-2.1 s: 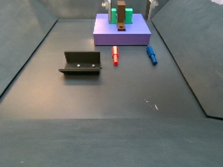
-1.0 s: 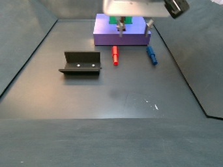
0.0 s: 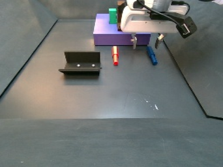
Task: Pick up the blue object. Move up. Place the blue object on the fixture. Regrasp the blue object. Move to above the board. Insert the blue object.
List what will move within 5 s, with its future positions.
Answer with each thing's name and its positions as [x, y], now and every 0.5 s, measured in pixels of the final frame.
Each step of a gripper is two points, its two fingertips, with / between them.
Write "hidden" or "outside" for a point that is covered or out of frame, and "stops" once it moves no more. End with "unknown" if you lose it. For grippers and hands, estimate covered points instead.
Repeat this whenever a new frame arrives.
blue peg: [152, 55] [152, 55] [152, 55] [153, 55] [151, 54] [151, 52] [151, 49] [151, 46] [138, 51] [122, 50] [111, 44]
gripper: [134, 47]/[154, 47] [138, 50]/[158, 50] [138, 51]/[158, 51] [144, 50]/[153, 50] [143, 50]/[152, 50] [144, 51]/[153, 51] [147, 41]/[156, 41] [142, 41]/[152, 42] [129, 45]/[140, 46] [114, 44]/[125, 46] [104, 39]/[115, 40]

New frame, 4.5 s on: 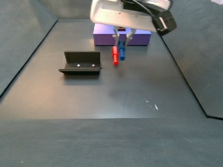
blue peg: [122, 50] [111, 44] [100, 39] [90, 38] [83, 41] [82, 48] [82, 53] stops
gripper: [114, 44]/[125, 46] [104, 39]/[115, 40] [95, 33]/[106, 33] [85, 29]/[96, 30] [76, 30]/[88, 31] [76, 37]/[88, 38] [77, 44]/[89, 46] [75, 45]/[86, 46] stops

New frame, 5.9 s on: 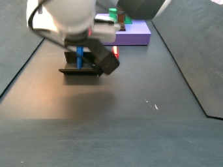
gripper: [65, 40]/[91, 43] [57, 23]/[85, 31] [54, 24]/[82, 31] [52, 24]/[79, 31] [52, 25]/[80, 31] [55, 26]/[84, 30] [62, 33]/[89, 36] [65, 39]/[91, 41] [66, 43]/[91, 46] [63, 47]/[88, 49] [64, 47]/[89, 50]

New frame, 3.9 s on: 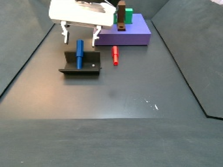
blue peg: [80, 54] [80, 54] [80, 54] [80, 54] [77, 53] [76, 52] [75, 52] [72, 42] hidden hidden hidden
gripper: [67, 43]/[92, 46] [63, 46]/[88, 49] [64, 47]/[89, 50] [64, 48]/[89, 50] [71, 49]/[82, 50] [70, 46]/[81, 47] [70, 47]/[81, 48] [68, 45]/[80, 47] outside outside outside

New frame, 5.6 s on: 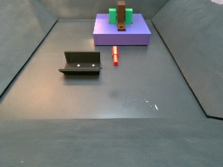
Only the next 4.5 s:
gripper: outside outside outside outside outside outside outside [115, 0]/[123, 0] [113, 5]/[121, 5] [115, 8]/[122, 8]

